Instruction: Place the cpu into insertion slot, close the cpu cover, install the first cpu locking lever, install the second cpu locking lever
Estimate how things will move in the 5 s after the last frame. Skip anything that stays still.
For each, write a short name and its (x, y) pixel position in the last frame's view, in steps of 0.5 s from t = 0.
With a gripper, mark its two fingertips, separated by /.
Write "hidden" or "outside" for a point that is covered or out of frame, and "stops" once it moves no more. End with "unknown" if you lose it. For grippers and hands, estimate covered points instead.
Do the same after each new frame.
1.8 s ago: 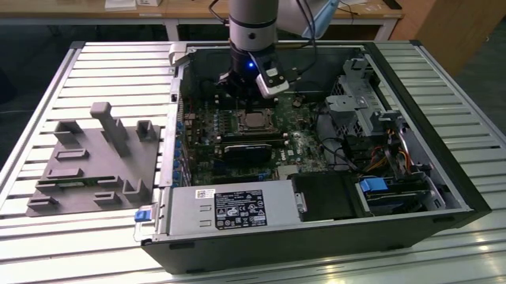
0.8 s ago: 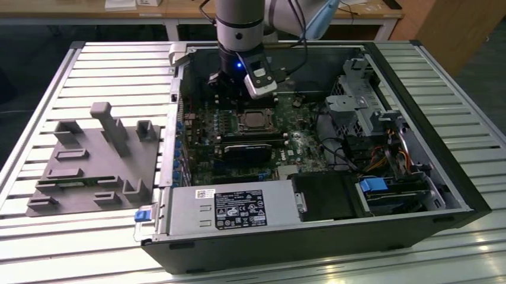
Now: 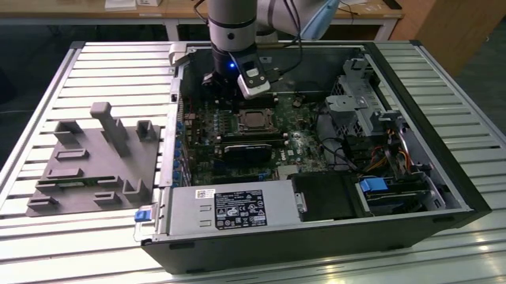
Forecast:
gripper: (238, 115)/(238, 115) (238, 114)/(238, 114) (238, 112)/(238, 112) (237, 111)/(237, 111) (235, 110)/(235, 110) (233, 107)/(233, 107) (233, 104)/(233, 104) (232, 101)/(232, 101) (232, 100)/(232, 100) (234, 100)/(234, 100) (239, 100)/(239, 100)

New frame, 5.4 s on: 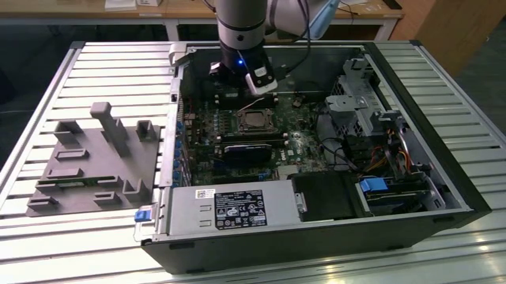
gripper: (243, 100)/(243, 100) (248, 99)/(248, 99) (251, 99)/(251, 99) (251, 99)/(251, 99) (252, 99)/(252, 99) (254, 100)/(254, 100) stops

